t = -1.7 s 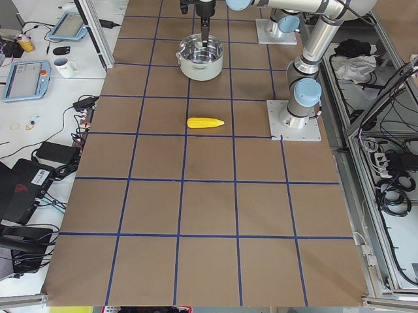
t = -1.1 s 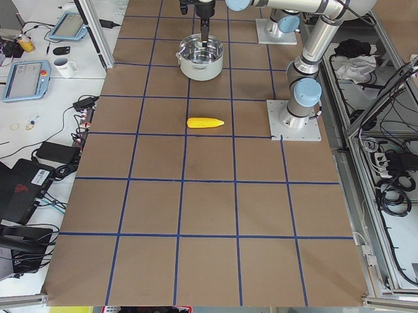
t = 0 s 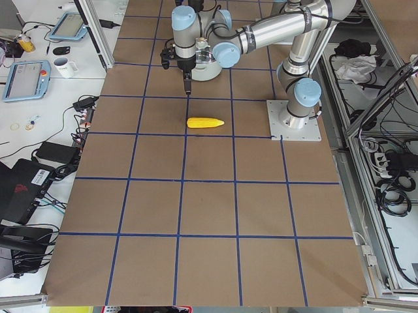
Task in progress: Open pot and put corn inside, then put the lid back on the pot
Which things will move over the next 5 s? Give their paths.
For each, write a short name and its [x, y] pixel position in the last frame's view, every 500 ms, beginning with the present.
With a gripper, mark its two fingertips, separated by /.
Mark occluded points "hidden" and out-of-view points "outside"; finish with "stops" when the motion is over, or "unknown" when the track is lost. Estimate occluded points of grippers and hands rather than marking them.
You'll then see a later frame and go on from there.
yellow corn cob: [205, 123] [205, 123] [205, 123] [205, 122] [204, 121] [204, 121] [207, 102] [209, 80] [205, 56] [204, 44] [199, 43]
glass pot lid: [201, 48] [201, 48] [201, 48] [200, 43] [198, 34] [197, 25] hidden hidden hidden hidden hidden
robot's left gripper: [189, 99]/[188, 85] [194, 118]/[194, 105] [195, 124]/[195, 111] [199, 129]/[198, 116] [198, 130]/[197, 118] [196, 125]/[196, 118] [201, 112]/[202, 107] [199, 81]/[200, 76] [195, 51]/[196, 47] [196, 48]/[197, 44] [189, 45]/[190, 42]
robot's right gripper: [196, 38]/[198, 28] [199, 44]/[201, 34] [199, 45]/[201, 37] [200, 45]/[201, 39] [199, 42]/[200, 37] [196, 22]/[198, 17] outside outside outside stops

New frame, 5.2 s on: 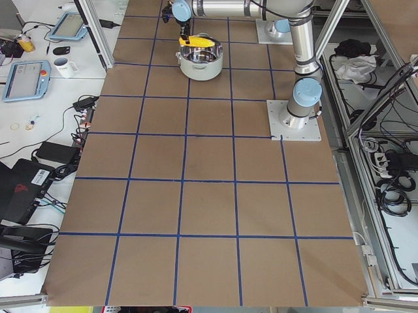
yellow corn cob: [197, 42] [197, 42] [198, 43] [197, 44] [198, 50] [200, 55] [201, 59] stops
glass pot lid: hidden hidden hidden hidden hidden hidden hidden hidden [201, 37] [201, 43] [201, 46]
robot's left gripper: [188, 44]/[189, 40] [188, 43]/[188, 39] [192, 47]/[192, 43] [187, 46]/[188, 42] [188, 45]/[188, 37] [186, 42]/[186, 34] [178, 38]/[180, 26] [176, 41]/[178, 30] [176, 44]/[178, 32] [177, 48]/[178, 35] [179, 49]/[180, 36]
robot's right gripper: outside outside outside outside outside outside outside [202, 18]/[203, 12] [200, 35]/[201, 30] [199, 42]/[201, 36] [199, 44]/[201, 38]

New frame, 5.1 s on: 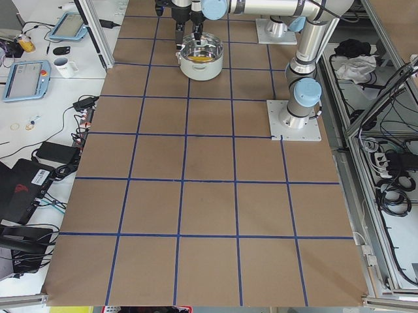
robot's right gripper: [200, 44]/[201, 38] [200, 45]/[201, 39] [199, 45]/[201, 39] [198, 46]/[200, 40] [197, 46]/[199, 37] [196, 40]/[199, 30] [204, 21]/[206, 11] [208, 14]/[209, 4] outside outside outside

